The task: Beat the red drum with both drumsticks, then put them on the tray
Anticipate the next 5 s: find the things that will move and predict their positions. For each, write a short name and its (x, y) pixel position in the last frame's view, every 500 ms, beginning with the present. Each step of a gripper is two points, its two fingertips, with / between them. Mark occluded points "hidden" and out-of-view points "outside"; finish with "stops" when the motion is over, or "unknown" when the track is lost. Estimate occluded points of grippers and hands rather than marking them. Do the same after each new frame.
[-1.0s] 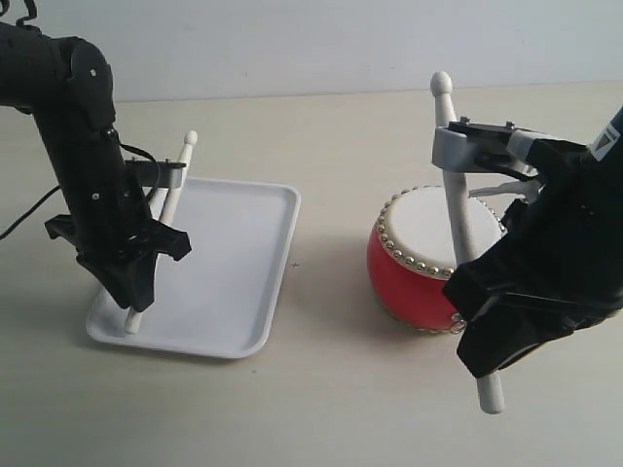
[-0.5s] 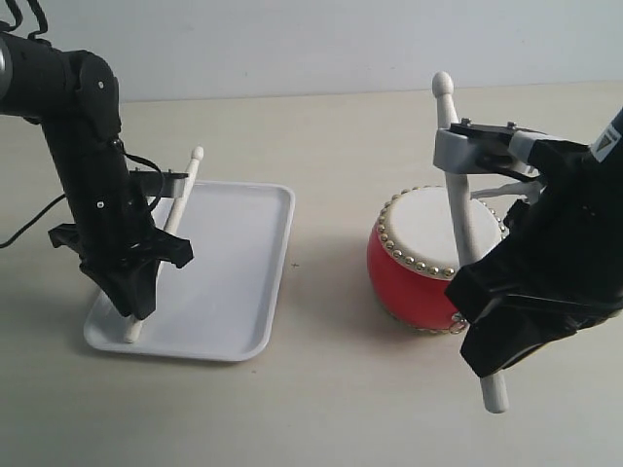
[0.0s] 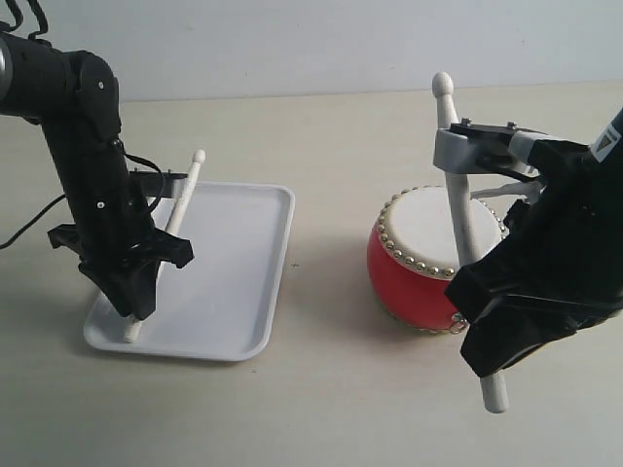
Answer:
white wooden drumstick: (165, 247) (176, 265) stops
white wooden drumstick: (467, 243) (470, 243) (286, 204) (241, 227) (236, 249) (222, 262) (202, 265) (195, 264) stops
robot's left gripper: (134, 312)/(151, 316) (127, 309)/(149, 315) outside outside outside outside outside outside outside outside outside
robot's right gripper: (471, 365)/(488, 359) (474, 365)/(491, 359) (250, 287)/(269, 290) (198, 290)/(215, 294) (210, 316)/(226, 320) (203, 318)/(231, 325) (272, 240)/(274, 240) (594, 186)/(594, 185) outside stops

